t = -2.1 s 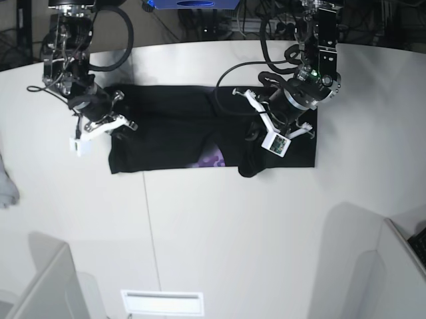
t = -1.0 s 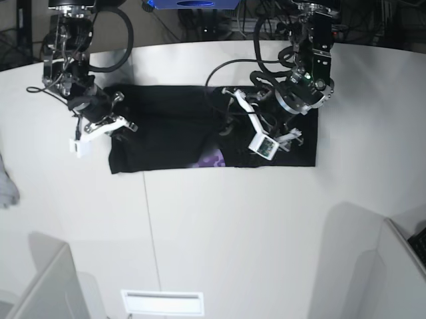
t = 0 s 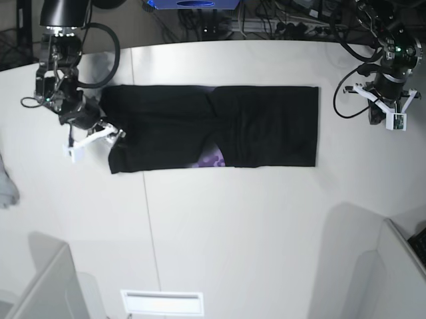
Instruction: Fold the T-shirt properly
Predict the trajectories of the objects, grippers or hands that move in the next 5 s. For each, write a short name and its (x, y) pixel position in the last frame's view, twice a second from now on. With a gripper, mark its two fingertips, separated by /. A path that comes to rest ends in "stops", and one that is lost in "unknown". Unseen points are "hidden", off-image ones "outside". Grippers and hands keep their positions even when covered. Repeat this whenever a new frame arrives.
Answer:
black T-shirt with sun print: (212, 127) (212, 127) (213, 128) (214, 129) (220, 129) (239, 128) (254, 129) (260, 130) (263, 129) (265, 126) (268, 124)
robot's left gripper: (371, 124)/(371, 124) (369, 121)/(369, 121) (359, 117)/(359, 117) (328, 135)/(328, 135) (310, 138)/(310, 138) (302, 139)/(302, 139) (302, 139)/(302, 139) (302, 138)/(302, 138) (302, 137)/(302, 137) (304, 137)/(304, 137) (334, 127)/(334, 127)
robot's right gripper: (126, 149)/(108, 137) (144, 139)/(122, 131) (132, 136)/(130, 135) (130, 143)/(127, 142) (154, 147)/(151, 147) (202, 148)/(199, 148) (246, 153)/(243, 153) (272, 149)/(268, 149) (285, 144)/(282, 145) (297, 143)/(294, 144) (299, 136)/(296, 137)

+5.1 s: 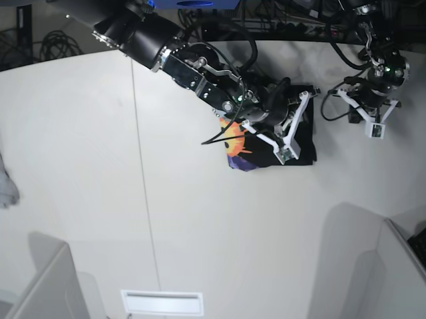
black T-shirt with sun print: (268, 124) (271, 123) (271, 124) (273, 123) (275, 122) (277, 122) (277, 122) (277, 122) (277, 122) (274, 123) (261, 122)
robot's left gripper: (347, 123)/(347, 123) (375, 100)/(375, 100) (375, 100)/(375, 100) (404, 85)/(404, 85) outside outside (420, 107)/(420, 107) (389, 112)/(380, 111) (343, 125)/(315, 123) (311, 136)/(285, 131) (292, 134)/(284, 134)
robot's right gripper: (304, 128)/(301, 129) (303, 131)/(300, 132) (302, 135)/(299, 136) (305, 134)/(282, 138) (331, 118)/(311, 131) (299, 152)/(299, 153) (235, 162)/(235, 162) (226, 138)/(226, 138) (222, 129)/(222, 129) (219, 120)/(218, 120) (184, 131)/(184, 131)

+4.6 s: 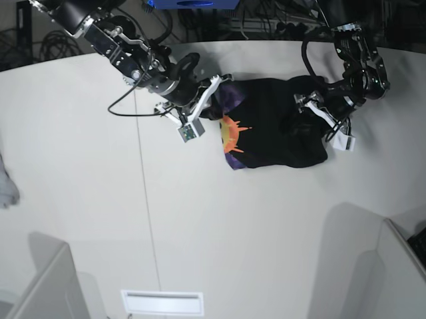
black T-shirt with sun print: (274, 123) (258, 122) (245, 116) (232, 111) (223, 110) (215, 112) (209, 114) (203, 116) stops
robot's left gripper: (308, 137)/(282, 132) (293, 135)/(291, 135) (275, 137)/(274, 136) (242, 139)/(241, 138) (218, 142)/(218, 139) (198, 145)/(198, 143) (191, 146)/(191, 144) (189, 145)/(189, 143) (188, 169)/(188, 145) (188, 217)/(181, 194) (276, 177)/(276, 177)
robot's right gripper: (220, 121)/(220, 121) (175, 130)/(175, 130) (124, 131)/(124, 131) (78, 112)/(78, 112) (68, 96)/(68, 96) (69, 91)/(69, 91) (69, 92)/(69, 91) (69, 93)/(68, 93) (69, 93)/(69, 92) (70, 103)/(70, 103) (78, 113)/(78, 113)

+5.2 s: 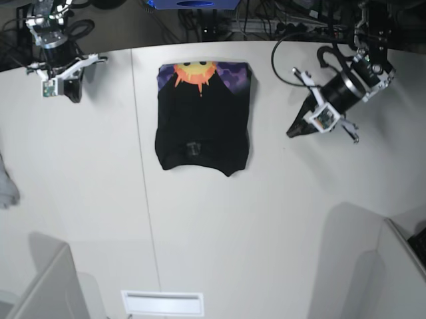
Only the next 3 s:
robot's left gripper: (289, 138)/(289, 137) (309, 84)/(309, 84) (291, 25)/(291, 24) outside outside outside (263, 4)/(263, 4)
robot's right gripper: (75, 106)/(75, 106) (61, 72)/(61, 72) (69, 28)/(69, 28) outside outside (148, 1)/(148, 1) (135, 9)/(135, 9)

